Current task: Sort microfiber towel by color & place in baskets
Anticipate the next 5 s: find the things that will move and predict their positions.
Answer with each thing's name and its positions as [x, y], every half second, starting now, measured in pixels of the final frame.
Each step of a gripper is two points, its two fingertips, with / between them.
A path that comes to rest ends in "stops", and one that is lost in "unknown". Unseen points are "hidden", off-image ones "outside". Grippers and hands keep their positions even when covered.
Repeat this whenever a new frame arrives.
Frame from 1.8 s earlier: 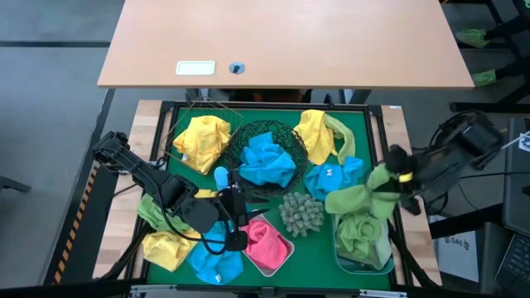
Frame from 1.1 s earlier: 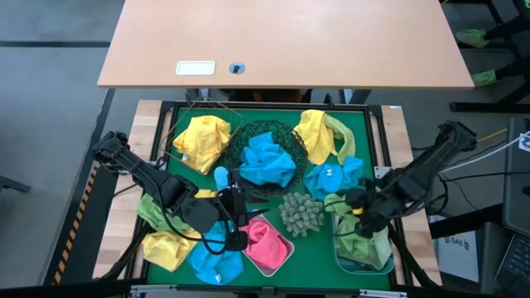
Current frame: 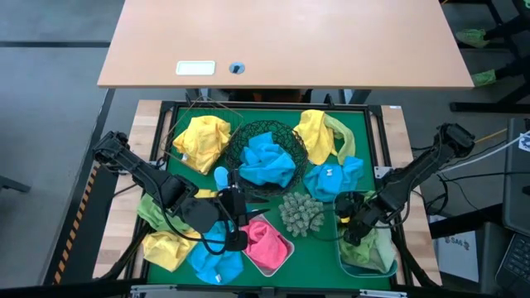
green microfiber towel: [359, 217] [364, 225] [362, 224] [361, 223] [361, 223] [361, 224] [358, 226] [358, 232] [363, 232] stops
robot's left gripper: [269, 203]/[269, 209] [269, 203]/[269, 210] [269, 203]/[269, 210] [269, 203]/[269, 210] [269, 203]/[269, 210] [269, 203]/[269, 210] [269, 204]/[270, 211] [268, 212]/[268, 219] [265, 213]/[265, 220] [264, 213]/[264, 220] [236, 228]/[236, 234]
robot's right gripper: [340, 225]/[340, 223] [344, 232]/[345, 223] [351, 229]/[352, 219] [359, 230]/[360, 219] [371, 235]/[371, 224] [381, 237]/[380, 226] [368, 234]/[367, 223] [349, 216]/[350, 204] [347, 232]/[347, 221] [355, 235]/[355, 224] [359, 224]/[359, 213]

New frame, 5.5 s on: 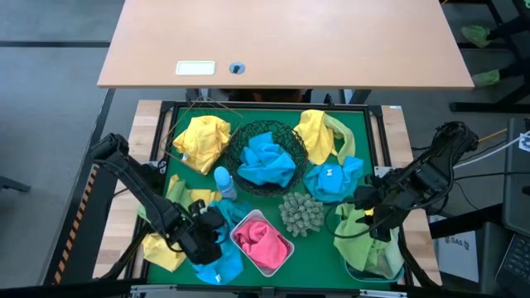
blue microfiber towel: [229, 215] [229, 215] [229, 215] [229, 215] [229, 216] [231, 218] [242, 222] [263, 197] [263, 173] [262, 159] [261, 160]
robot's left gripper: [219, 229]/[221, 234] [217, 213]/[222, 222] [223, 208]/[229, 216] [223, 211]/[229, 219] [224, 220]/[224, 220] [227, 228]/[228, 228] [242, 223]/[242, 223] [259, 192]/[259, 192] [265, 150]/[265, 150] [252, 147]/[252, 147] [250, 145]/[252, 150]
robot's right gripper: [356, 222]/[356, 210] [356, 222]/[355, 210] [356, 222]/[355, 210] [355, 221]/[355, 209] [355, 221]/[355, 209] [355, 220]/[354, 208] [355, 220]/[354, 208] [351, 216]/[351, 204] [347, 210]/[348, 199] [345, 206]/[346, 194] [343, 203]/[345, 191]

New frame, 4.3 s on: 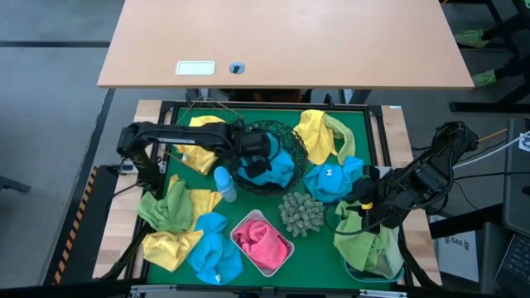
robot's left gripper: [255, 147]/[255, 147] [251, 145]/[252, 148] [253, 146]/[256, 152] [265, 147]/[268, 153] [266, 153]/[269, 159] stops
robot's right gripper: [347, 209]/[347, 197] [344, 204]/[345, 192] [341, 198]/[343, 186] [336, 185]/[339, 173] [339, 171]/[341, 161] [334, 172]/[337, 164] [333, 170]/[336, 162] [334, 174]/[336, 166] [334, 174]/[334, 173] [334, 171]/[334, 171] [329, 156]/[329, 155]

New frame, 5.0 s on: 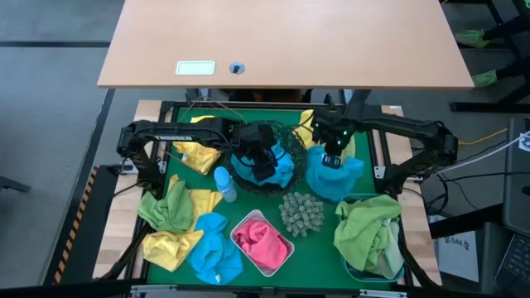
blue microfiber towel: [333, 173] [311, 132] [289, 112] [277, 145] [271, 157] [271, 160] [271, 163] stops
robot's left gripper: [269, 152]/[272, 158] [274, 139]/[277, 146] [274, 138]/[276, 145] [262, 157]/[263, 164] [249, 179]/[248, 188] [234, 216]/[233, 225] [212, 239]/[214, 248] [206, 242]/[208, 249] [213, 234]/[214, 242] [219, 237]/[220, 245] [222, 244]/[222, 245]
robot's right gripper: [329, 156]/[329, 155] [319, 120]/[319, 120] [302, 87]/[302, 87] [285, 120]/[285, 120] [282, 153]/[282, 152] [289, 161]/[289, 161] [288, 165]/[290, 157] stops

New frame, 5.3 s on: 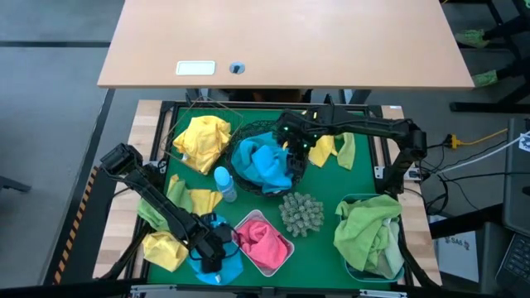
blue microfiber towel: [214, 252] [217, 260] [226, 261] [248, 235] [274, 173] [267, 155] [263, 160] stops
robot's left gripper: [220, 247]/[220, 247] [223, 261]/[223, 261] [228, 264]/[228, 264] [249, 237]/[249, 237] [273, 161]/[273, 161] [274, 139]/[274, 139] [265, 156]/[265, 156] stops
robot's right gripper: [288, 164]/[290, 153] [297, 158]/[298, 146] [305, 151]/[305, 138] [315, 139]/[317, 127] [318, 135]/[320, 123] [318, 134]/[321, 123] [318, 134]/[320, 123] [314, 136]/[316, 125] [312, 133]/[317, 123] [312, 128]/[319, 119] [312, 133]/[320, 125]

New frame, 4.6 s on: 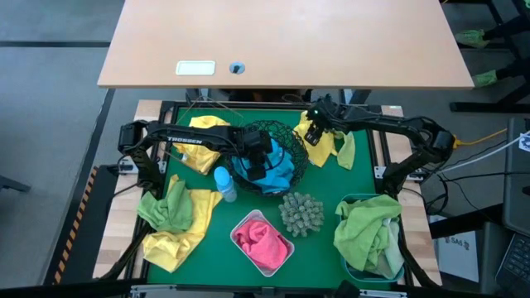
yellow microfiber towel: [316, 137] [316, 139] [316, 140] [317, 137] [317, 132] [314, 125] [304, 140] [302, 141] [300, 142] [294, 139] [269, 120]
robot's left gripper: [264, 153]/[265, 159] [264, 153]/[265, 159] [264, 153]/[265, 159] [265, 153]/[266, 159] [272, 145]/[274, 154] [280, 134]/[283, 146] [289, 129]/[292, 141] [290, 135]/[292, 146] [291, 140]/[291, 141] [291, 139]/[291, 140] [278, 118]/[278, 119]
robot's right gripper: [311, 129]/[318, 120] [313, 134]/[321, 127] [317, 133]/[318, 132] [317, 134]/[318, 134] [316, 123]/[316, 123] [312, 118]/[312, 118] [299, 136]/[299, 136] [290, 145]/[290, 145] [290, 142]/[290, 142] [290, 146]/[290, 136] [305, 145]/[307, 132]

